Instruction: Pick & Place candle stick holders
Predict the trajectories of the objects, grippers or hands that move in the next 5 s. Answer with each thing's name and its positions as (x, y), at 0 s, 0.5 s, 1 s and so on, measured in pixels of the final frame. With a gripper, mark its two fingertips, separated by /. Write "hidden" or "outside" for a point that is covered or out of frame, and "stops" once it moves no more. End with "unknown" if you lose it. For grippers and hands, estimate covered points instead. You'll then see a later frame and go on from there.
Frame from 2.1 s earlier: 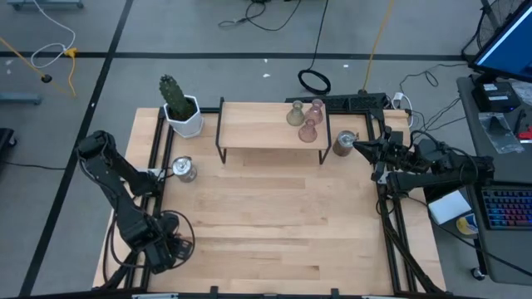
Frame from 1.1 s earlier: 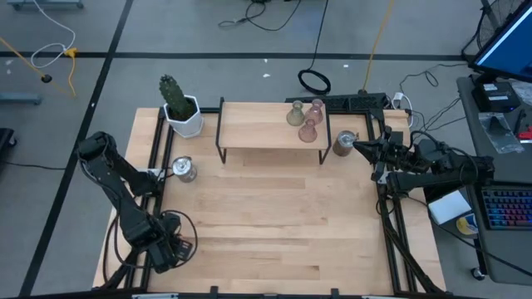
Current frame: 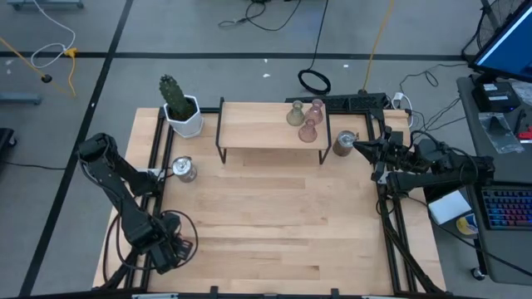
glass jar with silver lid: (178, 246) (178, 246) (179, 244) (184, 235) (196, 219) (211, 207) (221, 201) (221, 200) (220, 202) stops
robot's left gripper: (167, 245)/(173, 248) (173, 245)/(175, 246) (173, 244)/(175, 245) (182, 236)/(183, 237) (193, 224)/(195, 225) (205, 212)/(206, 213) (216, 192)/(217, 193) (220, 194)/(221, 195) (218, 198)/(219, 199) stops

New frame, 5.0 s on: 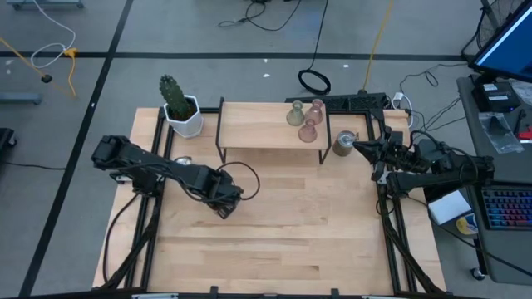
robot's left gripper: (215, 200)/(216, 201) (218, 200)/(219, 201) (217, 200)/(218, 201) (217, 201)/(218, 202) (216, 201)/(217, 202) (217, 199)/(220, 202) (217, 200)/(219, 203) (216, 200)/(219, 202) (217, 196)/(220, 199) (225, 197)/(228, 200) (225, 196)/(228, 198)

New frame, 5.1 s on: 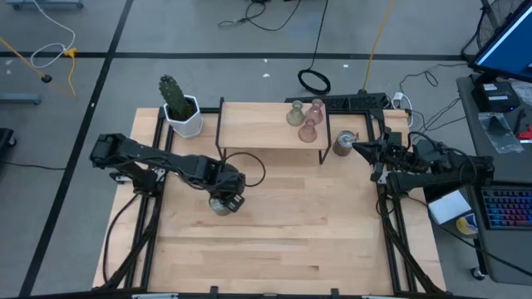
robot's left gripper: (225, 195)/(228, 198) (226, 197)/(229, 199) (221, 189)/(224, 191) (215, 199)/(218, 201) (216, 205)/(219, 207) (220, 200)/(223, 202) (221, 191)/(225, 193) (223, 194)/(226, 196) (229, 194)/(232, 196) (225, 209)/(228, 212) (225, 210)/(227, 214)

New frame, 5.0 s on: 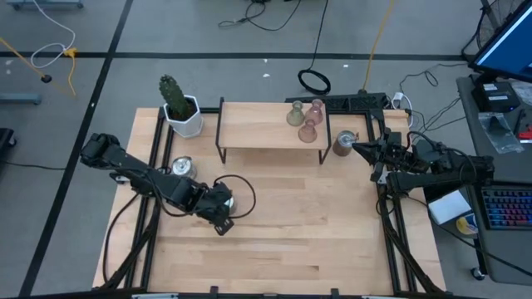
robot's left gripper: (225, 210)/(227, 214) (225, 209)/(228, 213) (224, 205)/(230, 216) (223, 200)/(228, 213) (221, 203)/(225, 216) (221, 201)/(224, 215) (224, 202)/(226, 209) (226, 204)/(226, 204) (227, 205)/(227, 205) (231, 204)/(231, 204) (232, 202)/(232, 202)

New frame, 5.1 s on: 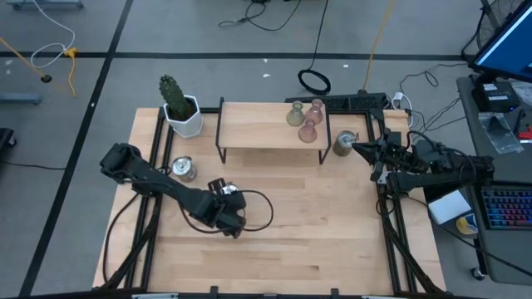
glass jar with silver lid: (230, 196) (237, 173) (240, 143) (236, 112) (236, 105) (239, 107) stops
robot's left gripper: (234, 202)/(234, 202) (245, 186)/(245, 186) (250, 147)/(250, 147) (244, 114)/(244, 114) (244, 101)/(244, 101) (246, 105)/(246, 105) (245, 106)/(245, 106) stops

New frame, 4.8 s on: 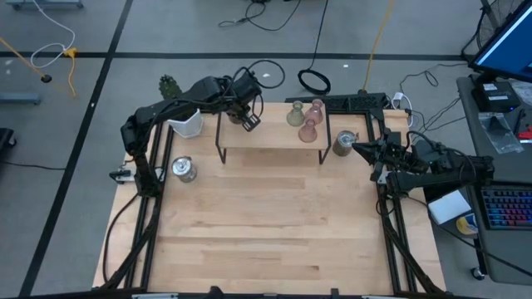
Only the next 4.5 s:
robot's left gripper: (244, 109)/(244, 109) (244, 109)/(245, 110) (244, 107)/(249, 112) (244, 106)/(249, 112) (240, 97)/(247, 103) (238, 114)/(243, 121) (218, 150)/(224, 157) (218, 160)/(225, 166) (216, 173)/(224, 179) (201, 181)/(208, 187)

